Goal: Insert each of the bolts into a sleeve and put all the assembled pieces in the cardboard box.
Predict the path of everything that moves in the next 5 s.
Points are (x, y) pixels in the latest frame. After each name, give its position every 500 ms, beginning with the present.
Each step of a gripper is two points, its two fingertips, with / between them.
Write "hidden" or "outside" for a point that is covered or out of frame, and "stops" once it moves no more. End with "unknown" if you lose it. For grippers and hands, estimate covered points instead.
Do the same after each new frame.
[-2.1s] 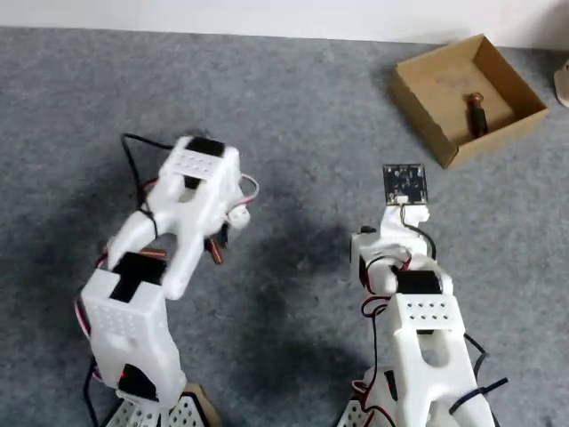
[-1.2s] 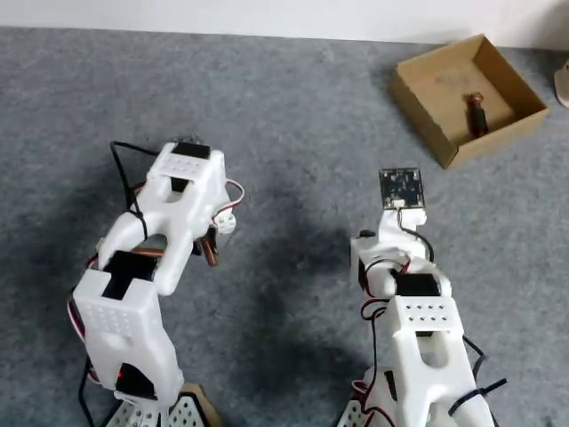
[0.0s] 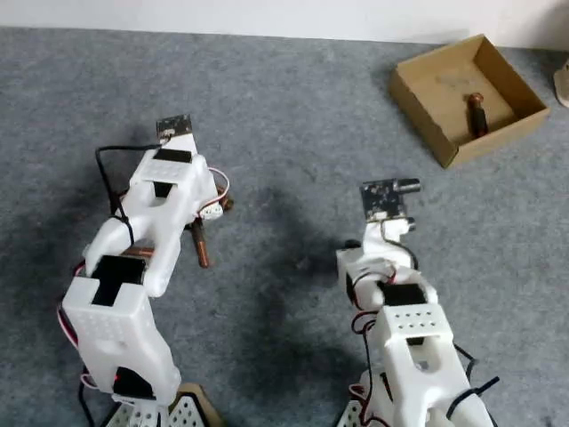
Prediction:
copper bolt: (196, 237) (220, 236) (237, 232) (244, 225) (251, 218) (257, 199) (275, 212) (283, 215) (284, 209) (270, 186) (282, 197)
black sleeve: (353, 248) (349, 245) (337, 243) (315, 242) (293, 241) stops
left gripper: (187, 221)/(197, 218) (213, 217)/(223, 216) (231, 212)/(241, 212) (237, 204)/(247, 203) (242, 196)/(253, 195) (246, 176)/(258, 174) (262, 191)/(274, 188) (270, 193)/(283, 191) (272, 186)/(286, 184) (259, 163)/(273, 159) (270, 173)/(284, 171)
right gripper: (346, 246)/(360, 243) (341, 243)/(356, 240) (329, 241)/(345, 237) (308, 242)/(323, 236) (287, 243)/(301, 234) (283, 241)/(296, 233) stops

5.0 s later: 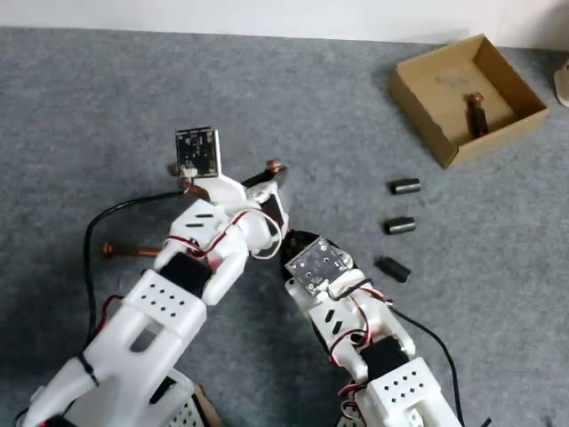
copper bolt: (282, 197) (283, 205) (288, 208) (293, 211) (298, 217) (303, 232) (308, 241) (325, 249) (358, 241) (399, 194) (432, 132)
black sleeve: (289, 241) (289, 241) (295, 240) (300, 240) (305, 239) (305, 239) (308, 243) (325, 250) (357, 242) (399, 196) (432, 134)
left gripper: (270, 173)/(284, 171) (271, 181)/(285, 179) (277, 186)/(291, 183) (282, 190)/(297, 188) (287, 197)/(303, 195) (294, 214)/(308, 216) (284, 222)/(316, 230) (271, 223)/(318, 235) (256, 223)/(312, 235) (250, 222)/(307, 233) (252, 227)/(308, 239)
right gripper: (283, 242)/(296, 233) (284, 242)/(297, 234) (289, 241)/(302, 233) (294, 241)/(308, 232) (299, 240)/(312, 231) (299, 240)/(313, 231) (302, 242)/(316, 233) (319, 247)/(333, 241) (350, 237)/(365, 234) (391, 191)/(407, 189) (423, 131)/(441, 130)

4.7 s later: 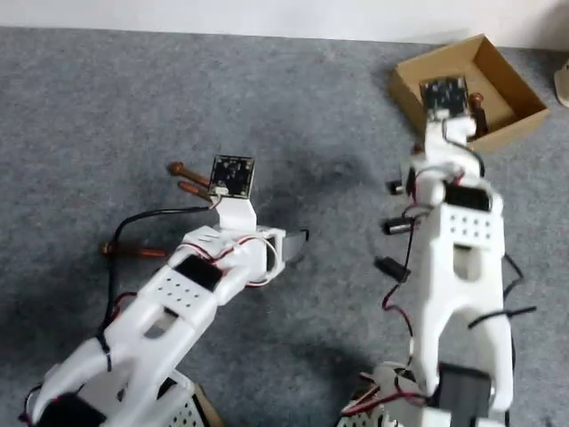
copper bolt: (415, 168) (436, 115) (429, 96) (426, 93) stops
black sleeve: (415, 170) (436, 117) (429, 94) (426, 90) stops
right gripper: (408, 165)/(423, 165) (428, 114)/(449, 114) (427, 94)/(459, 98) (426, 107)/(457, 110) (421, 142)/(450, 143) (415, 176)/(440, 167) (407, 190)/(426, 176) (399, 191)/(421, 181) (391, 192)/(415, 187) (389, 180)/(413, 194) (398, 180)/(412, 197)

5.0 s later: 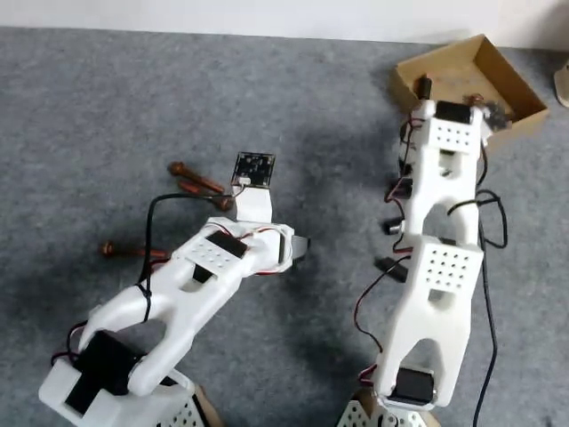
black sleeve: (405, 186) (405, 186) (399, 189) (374, 215) (354, 235) stops
left gripper: (254, 228)/(309, 241) (254, 228)/(309, 241) (254, 228)/(309, 241) (223, 215)/(273, 219) (195, 202)/(240, 202) (187, 190)/(222, 212) (191, 196)/(200, 238) (196, 205)/(215, 248) (196, 206)/(210, 248) (200, 203)/(204, 250) (205, 199)/(199, 250)
right gripper: (398, 180)/(412, 197) (398, 183)/(409, 198) (392, 184)/(404, 197) (367, 209)/(380, 219) (348, 229)/(362, 236) stops

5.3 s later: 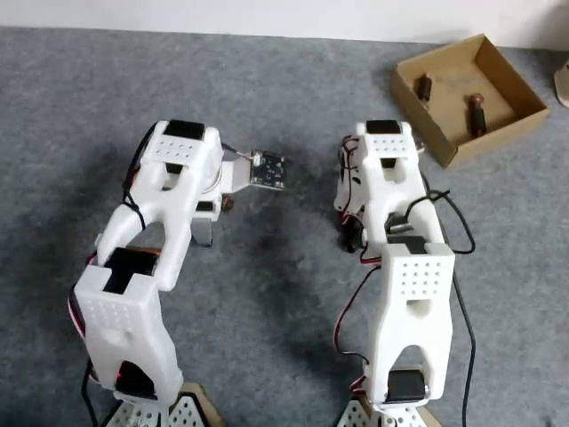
copper bolt: (206, 196) (206, 196) (208, 191) (210, 187) (212, 183) (212, 181) (212, 184) (211, 186) (209, 189) (199, 196) (184, 203)
left gripper: (206, 195)/(202, 246) (209, 187)/(206, 236) (210, 182)/(207, 229) (212, 178)/(207, 222) (214, 177)/(209, 224) (215, 177)/(211, 224) (216, 177)/(213, 217) (218, 181)/(214, 218) (219, 186)/(214, 209) (211, 189)/(210, 201) (195, 189)/(201, 198)

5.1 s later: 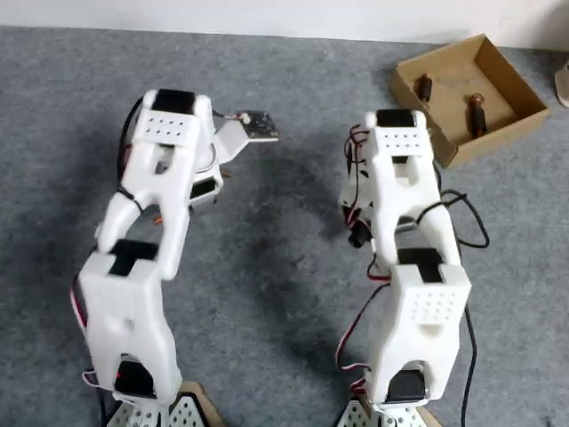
copper bolt: (180, 205) (160, 222) (197, 210) (227, 206) (237, 211) (262, 188) (296, 160) (322, 156) (343, 161) (350, 171) (348, 185)
black sleeve: (360, 234) hidden hidden (372, 196) (356, 189) (348, 198) stops
left gripper: (192, 189)/(199, 197) (172, 204)/(180, 213) (199, 189)/(210, 192) (228, 184)/(239, 188) (233, 189)/(244, 190) (257, 166)/(268, 166) (290, 136)/(302, 137) (317, 132)/(330, 134) (339, 138)/(355, 142) (344, 149)/(362, 154) (337, 162)/(358, 169)
right gripper: (355, 227)/(368, 235) (387, 217)/(401, 222) (385, 198)/(399, 201) (364, 191)/(381, 193) (348, 185)/(366, 185) (339, 195)/(357, 194) (338, 198)/(356, 196) (338, 195)/(357, 193) (338, 195)/(357, 193) (338, 196)/(357, 195) (337, 198)/(356, 198)

